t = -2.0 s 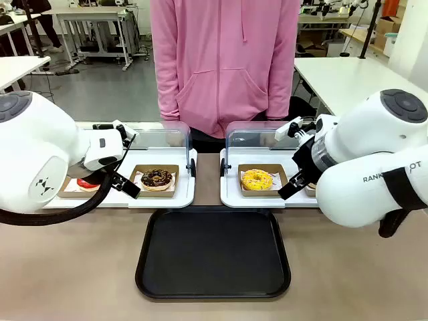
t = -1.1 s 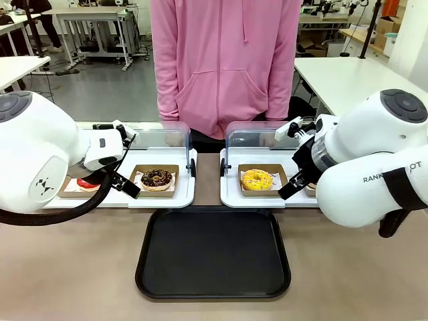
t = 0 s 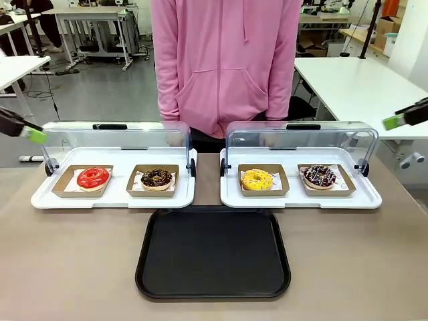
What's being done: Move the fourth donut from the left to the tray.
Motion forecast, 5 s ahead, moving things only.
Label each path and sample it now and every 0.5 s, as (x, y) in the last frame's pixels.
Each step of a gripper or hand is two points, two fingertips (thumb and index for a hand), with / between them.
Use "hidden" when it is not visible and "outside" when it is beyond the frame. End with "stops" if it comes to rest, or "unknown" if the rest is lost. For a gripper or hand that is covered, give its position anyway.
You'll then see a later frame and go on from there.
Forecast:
robot's left gripper: (37, 140)/(34, 131) outside outside stops
robot's right gripper: (392, 118)/(382, 124) outside (424, 122)/(423, 130) stops

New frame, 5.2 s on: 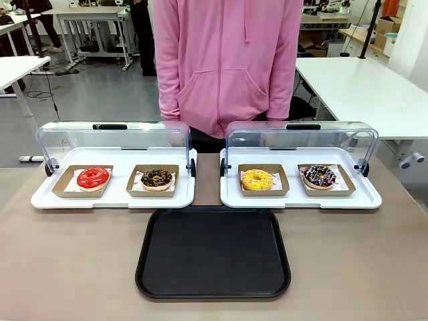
hand on the right: (262, 144)/(267, 151) (303, 109)/(303, 120) (334, 96)/(334, 114) (336, 109)/(340, 126) stops
robot's right gripper: (425, 125)/(425, 131) (425, 125)/(425, 131) (425, 125)/(425, 131) (425, 125)/(425, 131) (425, 125)/(425, 131) (425, 125)/(425, 131) (400, 131)/(402, 142) (370, 164)/(378, 182) (357, 179)/(367, 202) (358, 181)/(369, 204) (346, 183)/(356, 206)

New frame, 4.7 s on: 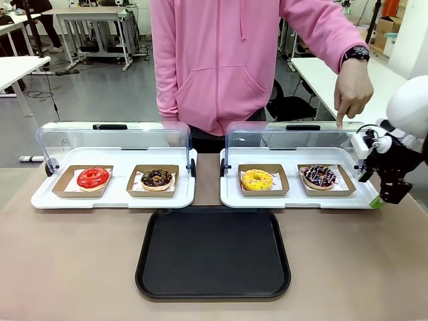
chocolate drizzled donut in paper box: (326, 180) (326, 180) (326, 180) (326, 180) (326, 179) (326, 178) (326, 176) (320, 171) (307, 161) (284, 169) (266, 176)
hand on the right: (336, 110)/(339, 127) (336, 110)/(339, 127) (336, 109)/(339, 127) (336, 109)/(339, 127) (322, 112)/(326, 129) (300, 116)/(305, 131) (278, 121)/(283, 134) (266, 134)/(271, 144) (260, 142)/(265, 150) stops
robot's right gripper: (353, 182)/(363, 205) (344, 181)/(355, 205) (338, 177)/(348, 200) (335, 176)/(343, 195) (335, 185)/(338, 191) (337, 189)/(338, 192) (338, 191)/(339, 191) (337, 188)/(337, 189) (320, 178)/(320, 178) (299, 182)/(299, 182) (280, 200)/(280, 201)

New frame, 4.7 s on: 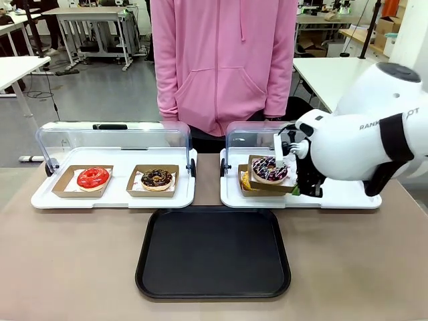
chocolate drizzled donut in paper box: (274, 174) (261, 178) (249, 182) (233, 190) (213, 211) (206, 228) (205, 236) (207, 238) stops
robot's right gripper: (287, 192)/(288, 192) (281, 200)/(281, 201) (278, 201)/(278, 201) (247, 212)/(247, 213) (229, 232)/(229, 233) (223, 252)/(223, 253) (224, 259)/(224, 260) (224, 253)/(226, 269) (224, 241)/(225, 264) (233, 222)/(233, 258) (234, 221)/(236, 258)

